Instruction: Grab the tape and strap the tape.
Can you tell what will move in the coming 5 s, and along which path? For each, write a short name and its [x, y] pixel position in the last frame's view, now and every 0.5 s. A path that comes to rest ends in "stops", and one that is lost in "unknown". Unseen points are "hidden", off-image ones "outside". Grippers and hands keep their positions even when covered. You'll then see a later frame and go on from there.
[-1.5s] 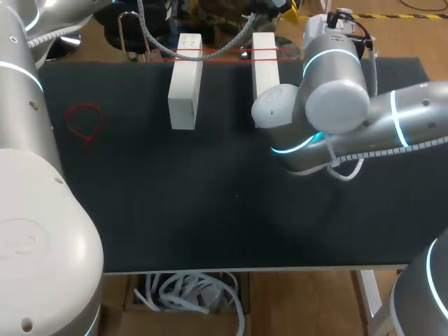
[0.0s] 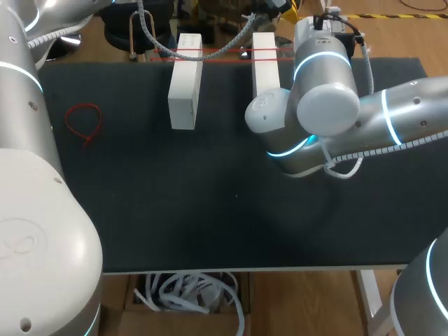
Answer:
robot's right gripper: [330, 14] [329, 15] [329, 15] [330, 15] [327, 16] [325, 16] [322, 17] [321, 15] [315, 12] [311, 18] [313, 16]

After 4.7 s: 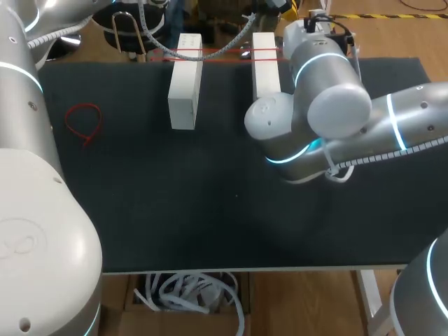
red zip tie: [322, 27] [322, 27] [322, 27] [323, 27] [323, 27] [324, 27] [326, 28] [327, 29] [328, 29] [322, 29] [308, 29]
robot's right gripper: [312, 17] [312, 16] [309, 15] [308, 15] [314, 13] [314, 14] [320, 22] [348, 27] [387, 26] [392, 21] [395, 19]

